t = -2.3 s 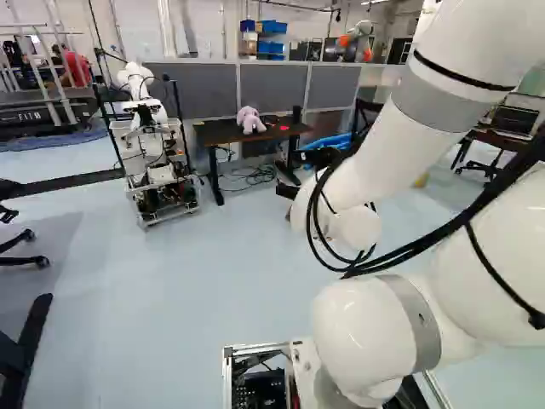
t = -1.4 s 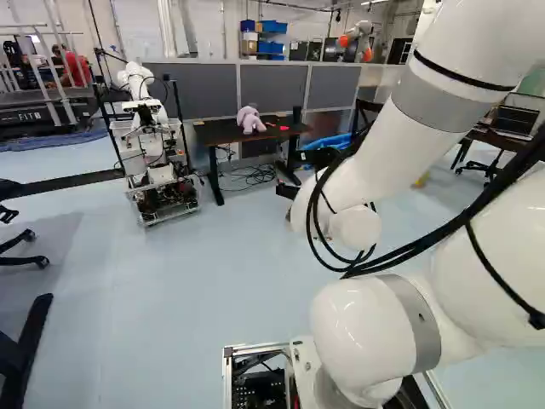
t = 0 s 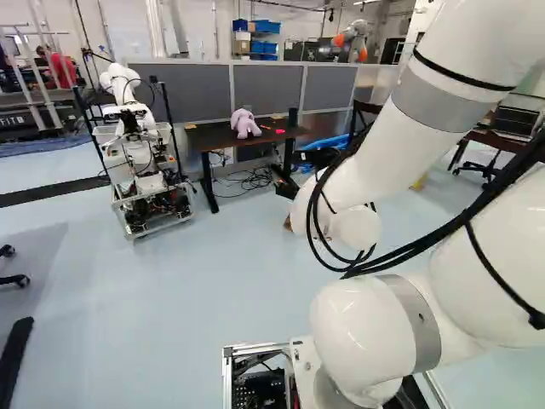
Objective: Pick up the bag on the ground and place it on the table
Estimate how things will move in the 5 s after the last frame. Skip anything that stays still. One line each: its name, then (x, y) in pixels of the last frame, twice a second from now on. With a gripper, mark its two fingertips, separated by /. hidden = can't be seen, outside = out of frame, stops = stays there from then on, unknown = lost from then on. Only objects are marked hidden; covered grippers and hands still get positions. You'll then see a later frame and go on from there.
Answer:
brown paper bag: (299, 210) (287, 216) (275, 222) (262, 228) (249, 237) (268, 246) (275, 257) (276, 266) stops
robot's right gripper: (282, 183)/(319, 182) (282, 183)/(319, 182) (282, 183)/(319, 182) (282, 183)/(319, 182) (282, 183)/(319, 182) (282, 183)/(319, 182) (282, 183)/(319, 182) (282, 183)/(319, 182) (280, 181)/(315, 180) (278, 182)/(312, 180) (276, 189)/(307, 188)

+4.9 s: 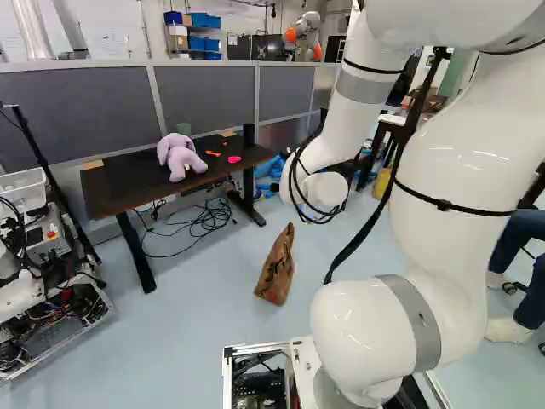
robot's right gripper: (276, 187)/(308, 186) (274, 194)/(304, 193) (272, 200)/(301, 199) (272, 206)/(299, 205) (271, 212)/(298, 212) (270, 220)/(296, 220) (270, 229)/(296, 235) (271, 240)/(296, 248) (273, 243)/(298, 252) stops

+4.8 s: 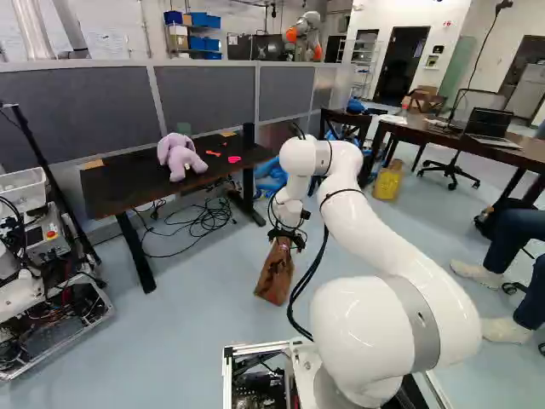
brown paper bag: (277, 269) (277, 269) (277, 269) (277, 270) (276, 271) (272, 276) (271, 281) (270, 287) (270, 295) stops
robot's right gripper: (273, 245)/(296, 253) (273, 249)/(295, 258) (278, 255)/(288, 259) (283, 257)/(284, 257) (281, 257)/(282, 257) (278, 260)/(279, 260) (276, 265)/(277, 265) (275, 270)/(276, 270) (274, 275)/(275, 276) (274, 277)/(275, 277) (275, 272)/(276, 273)

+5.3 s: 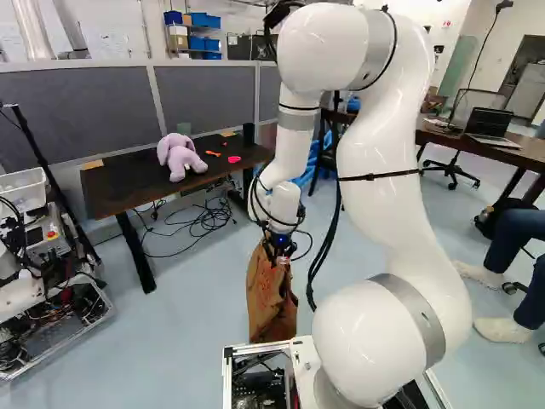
brown paper bag: (272, 295) (273, 288) (276, 279) (278, 271) (280, 267) (282, 259) (283, 246) (285, 234) (285, 228) (285, 221) (285, 215)
robot's right gripper: (276, 272)/(277, 272) (278, 268)/(280, 268) (281, 262)/(283, 262) (284, 255)/(285, 255) (287, 250)/(288, 251) (290, 243)/(291, 244) (290, 229)/(291, 229) (291, 219)/(292, 220) (290, 215)/(291, 215) (289, 207)/(291, 207) (287, 195)/(288, 195)

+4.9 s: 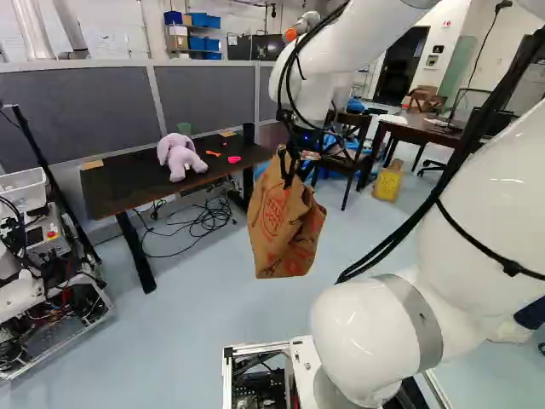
brown paper bag: (285, 216) (285, 209) (284, 200) (283, 192) (281, 183) stops
robot's right gripper: (287, 196)/(289, 197) (286, 187)/(287, 187) (284, 178)/(286, 179) (281, 164)/(282, 164) stops

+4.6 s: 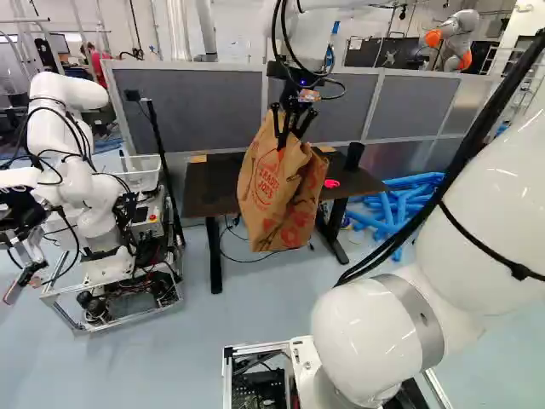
brown paper bag: (280, 185) (281, 185) (280, 185) (279, 186) (279, 185) (278, 179) (275, 173) (273, 169) (270, 164) (266, 167) (264, 173)
robot's right gripper: (281, 160)/(283, 161) (281, 160)/(283, 161) (281, 160)/(283, 161) (281, 160)/(283, 161) (281, 159)/(282, 160) (279, 156)/(281, 156) (277, 151)/(279, 151) (275, 147)/(276, 147) (272, 143)/(274, 143) (269, 147)/(270, 148) (267, 154)/(268, 154)

